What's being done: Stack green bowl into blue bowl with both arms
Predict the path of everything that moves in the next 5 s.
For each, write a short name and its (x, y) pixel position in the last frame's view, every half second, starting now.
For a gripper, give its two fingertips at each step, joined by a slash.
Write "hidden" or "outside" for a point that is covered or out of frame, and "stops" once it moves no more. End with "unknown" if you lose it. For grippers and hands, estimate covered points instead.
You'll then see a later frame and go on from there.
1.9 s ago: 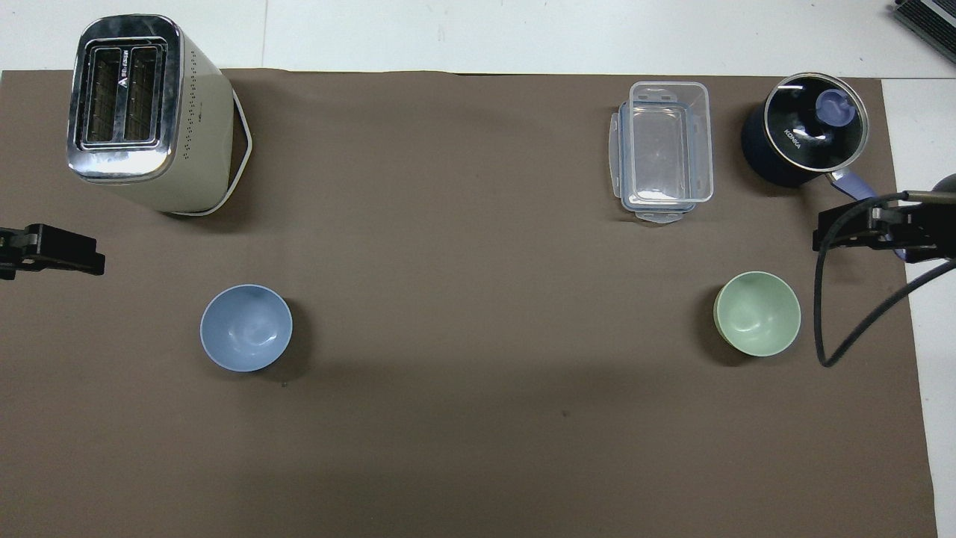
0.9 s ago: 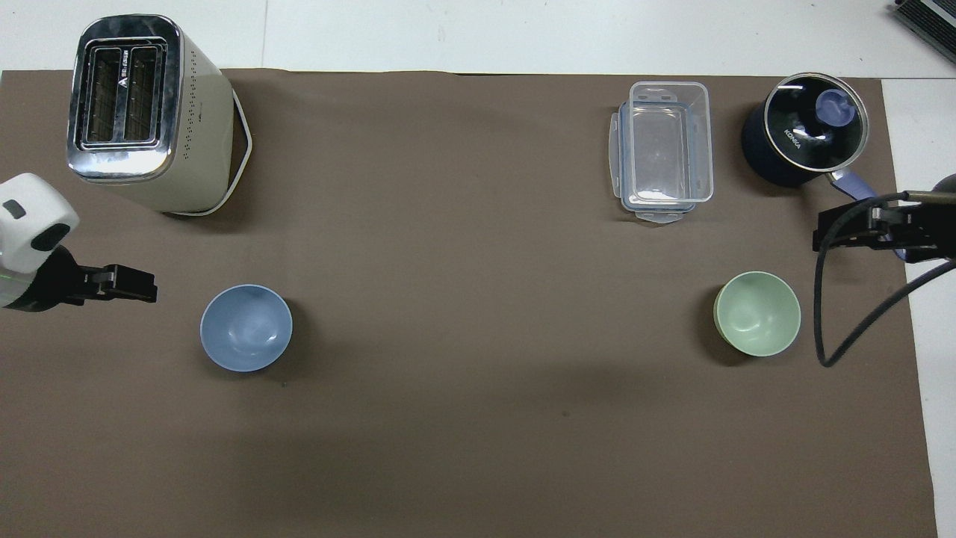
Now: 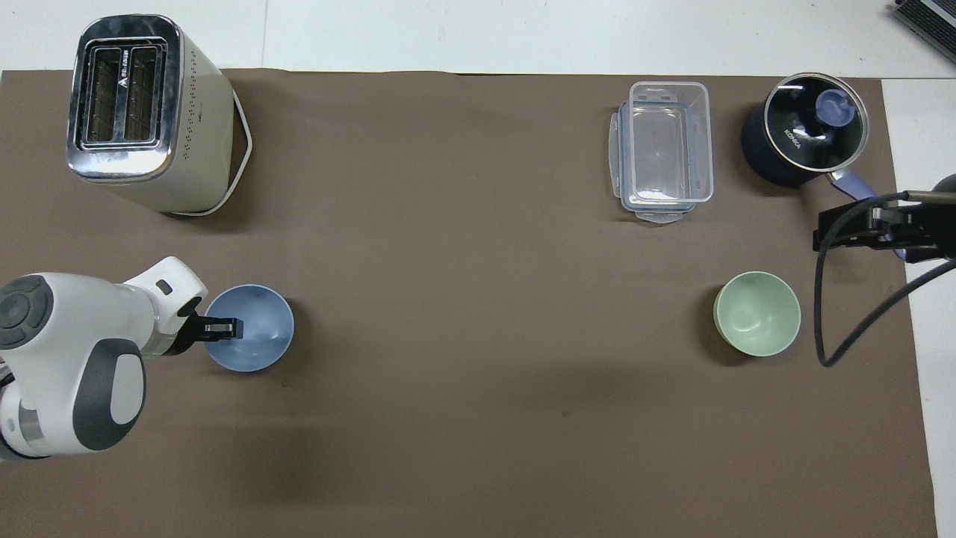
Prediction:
blue bowl: (248, 327) (252, 320) (322, 325) (392, 338) (447, 357) (474, 366) stops
green bowl: (757, 314) (757, 314) (757, 314) (757, 314) (757, 314) (757, 314) (757, 314) (757, 314) (754, 314) (749, 314) (687, 326)
robot's left gripper: (237, 329)/(205, 330) (215, 320)/(213, 320) (263, 312)/(260, 312) (363, 337)/(361, 337) (433, 363)/(431, 363) (436, 331)/(392, 337) (336, 272)/(278, 277) (193, 252)/(125, 247) (136, 258)/(57, 251) (117, 269)/(37, 264) (116, 263)/(36, 258)
robot's right gripper: (908, 252)/(820, 241) (909, 252)/(820, 241) (911, 252)/(822, 241) (917, 251)/(829, 239) (908, 238)/(825, 228) (875, 247)/(806, 243) (853, 280)/(795, 276) (820, 306)/(766, 303) (801, 308)/(774, 308) (794, 311)/(792, 311) (731, 318)/(729, 319)

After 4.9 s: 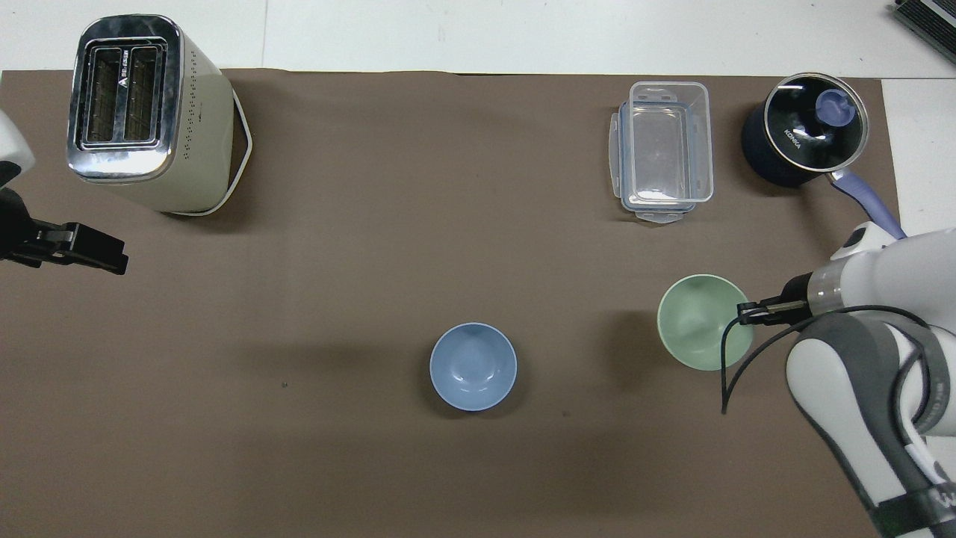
green bowl: (705, 321) (598, 350) (511, 371) (486, 371) (479, 373) stops
robot's right gripper: (747, 317)/(744, 317) (627, 332)/(624, 332) (554, 359)/(551, 360) (532, 362)/(529, 362) (525, 364)/(522, 364) (519, 367)/(516, 368) (519, 358)/(514, 359) (551, 333)/(510, 336) (661, 297)/(600, 295) (824, 245)/(750, 237) (909, 237)/(819, 228)

